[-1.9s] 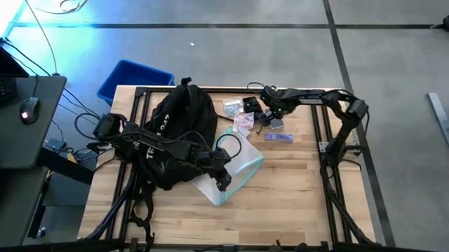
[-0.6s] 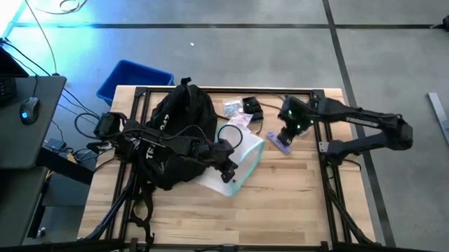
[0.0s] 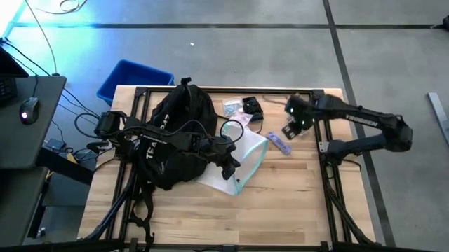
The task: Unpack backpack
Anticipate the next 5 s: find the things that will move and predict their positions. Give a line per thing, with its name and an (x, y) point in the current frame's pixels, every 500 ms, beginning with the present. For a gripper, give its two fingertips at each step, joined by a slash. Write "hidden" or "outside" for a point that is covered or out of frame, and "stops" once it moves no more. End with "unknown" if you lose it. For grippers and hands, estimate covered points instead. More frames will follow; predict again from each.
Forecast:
flat grey box: (299, 128) (300, 126) (299, 127) (299, 128) (284, 145) (270, 161) (251, 153) (244, 162) (243, 163) (245, 163) (248, 164)
robot's left gripper: (240, 164)/(240, 164) (240, 167)/(240, 167) (239, 167)/(239, 167) (240, 165)/(240, 165) (240, 165)/(240, 165) (244, 157)/(244, 157) (244, 159)/(244, 159) (239, 157)/(239, 157) (239, 159)/(239, 159) (231, 151)/(231, 151) (231, 150)/(231, 150)
robot's right gripper: (292, 129)/(296, 126) (291, 126)/(302, 116) (291, 129)/(301, 119) (292, 132)/(300, 125) (286, 130)/(294, 124) (267, 165)/(271, 157) (242, 152)/(252, 149) (250, 154)/(258, 148) (282, 148)/(293, 139) (281, 150)/(290, 142) (280, 152)/(288, 147)

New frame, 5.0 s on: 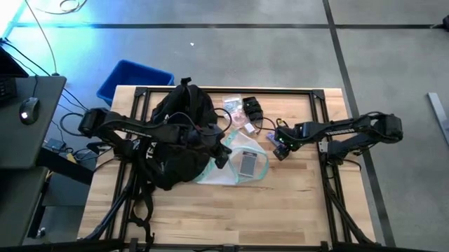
white mesh pouch with teal trim: (232, 160) (232, 160) (232, 162) (230, 169) stops
slim purple packet: (278, 143) (282, 148) (270, 172) hidden hidden hidden hidden hidden hidden hidden hidden
robot's left gripper: (231, 150)/(231, 150) (231, 147)/(231, 147) (241, 156)/(241, 156) (243, 164)/(243, 164) (243, 165)/(243, 165) (233, 173)/(233, 173) (229, 187)/(229, 187) (246, 176)/(247, 178) (256, 156)/(260, 164) (255, 149)/(259, 157) (242, 154)/(248, 161)
robot's right gripper: (280, 152)/(288, 147) (288, 158)/(289, 158) (277, 183)/(277, 183) (245, 169)/(247, 169) (243, 168)/(248, 163) (271, 172)/(269, 162) (263, 152)/(261, 142) (262, 151)/(262, 151) (259, 154)/(259, 154) stops

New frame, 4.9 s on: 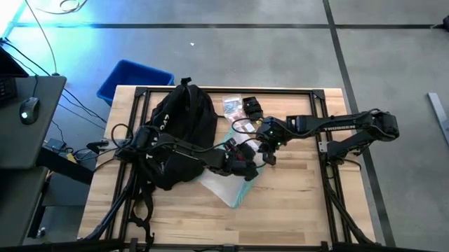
white mesh pouch with teal trim: (232, 168) (235, 167) (239, 170) (233, 169) (228, 168) (225, 167) (225, 165) (224, 163) (223, 162) (221, 158) (221, 156)
small white block: (249, 128) (250, 130) hidden hidden hidden (267, 142) hidden hidden hidden hidden hidden
robot's left gripper: (246, 151)/(251, 158) (224, 167)/(230, 173) (226, 178)/(226, 178) (225, 166)/(225, 166) (228, 181)/(228, 181) (229, 177)/(229, 177) (229, 173)/(229, 173) (229, 172)/(229, 172) (230, 170)/(230, 170) (228, 161)/(228, 161) (227, 160)/(227, 160)
robot's right gripper: (257, 152)/(257, 152) (258, 155)/(258, 155) (262, 166)/(262, 166) (260, 159)/(260, 159) (252, 148)/(252, 147) (258, 140)/(262, 133) (263, 144)/(271, 138) (265, 144)/(273, 139) (262, 149)/(266, 146) (246, 160)/(249, 156) (229, 153)/(236, 148)

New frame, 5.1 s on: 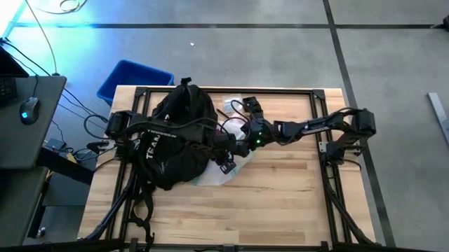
robot's left gripper: (225, 160)/(225, 160) (219, 163)/(219, 163) (217, 175)/(217, 175) (216, 177)/(216, 177) (218, 174)/(218, 174) (225, 166)/(225, 166) (225, 163)/(225, 163) (220, 165)/(220, 165) (218, 166)/(218, 166) (213, 167)/(213, 167) (212, 167)/(212, 167)
robot's right gripper: (229, 153)/(236, 147) (244, 133)/(248, 123) (237, 127)/(243, 117) (238, 131)/(242, 123) (240, 124)/(241, 123) (255, 159)/(255, 158) (228, 160)/(229, 159) (218, 156)/(219, 152) (219, 156)/(220, 151) (225, 161)/(226, 152) (241, 135)/(242, 124)

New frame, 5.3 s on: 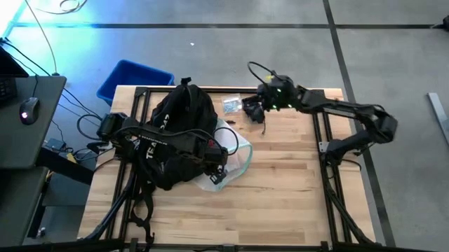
white mesh pouch with teal trim: (222, 158) (222, 160) (222, 160) (222, 160) (223, 159) (222, 157) (222, 157) (222, 157) (222, 158) (227, 160) (237, 164)
small clear bag with bluish contents: (232, 104) (232, 104) (232, 107) (238, 113) (244, 128) (239, 158) (239, 165) (240, 165) (239, 165) (240, 163) (247, 161)
black power adapter with cord: (253, 109) (253, 109) (254, 109) (263, 116) stops
robot's left gripper: (213, 171)/(213, 171) (213, 174)/(213, 174) (213, 174)/(213, 174) (213, 173)/(213, 173) (214, 170)/(214, 170) (219, 164)/(219, 164) (219, 167)/(219, 167) (219, 167)/(219, 167) (219, 167)/(219, 167) (218, 170)/(218, 170) (219, 154)/(219, 154)
robot's right gripper: (243, 109)/(246, 101) (231, 109)/(235, 102) (232, 112)/(235, 104) (243, 118)/(244, 118) (247, 123)/(247, 123) (253, 171)/(253, 171) (230, 149)/(231, 147) (241, 165)/(239, 155) (249, 146)/(248, 138) (248, 144)/(248, 143) (260, 148)/(260, 148)

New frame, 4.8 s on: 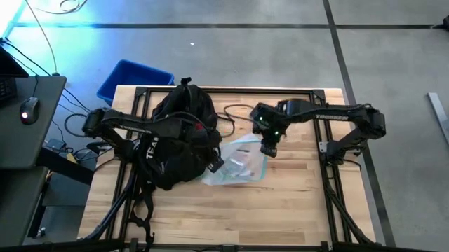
white mesh pouch with teal trim: (234, 161) (241, 168) (248, 175) (253, 180) (248, 180) (243, 179) stops
small white block: (245, 172) (253, 178) (260, 184) (266, 189) (260, 189) (253, 189) (250, 188) stops
small plastic bag with pink contents: (237, 162) (246, 167) (254, 172) (261, 177) (255, 177) (248, 177) (245, 177) stops
small clear bag with bluish contents: (243, 160) (252, 164) (262, 169) (269, 172) (263, 174) (257, 174) (255, 174) stops
robot's left gripper: (217, 160)/(217, 160) (230, 153)/(230, 153) (231, 149)/(232, 154) (227, 119)/(228, 124) (224, 114)/(222, 118) (226, 116)/(225, 119) (229, 116)/(228, 119) (223, 116)/(223, 117) (224, 116)/(223, 119) (225, 123)/(225, 123) (231, 137)/(231, 137)
robot's right gripper: (260, 151)/(260, 151) (279, 147)/(279, 147) (295, 176)/(295, 176) (286, 179)/(286, 179) (276, 176)/(276, 176) (270, 174)/(270, 174) stops

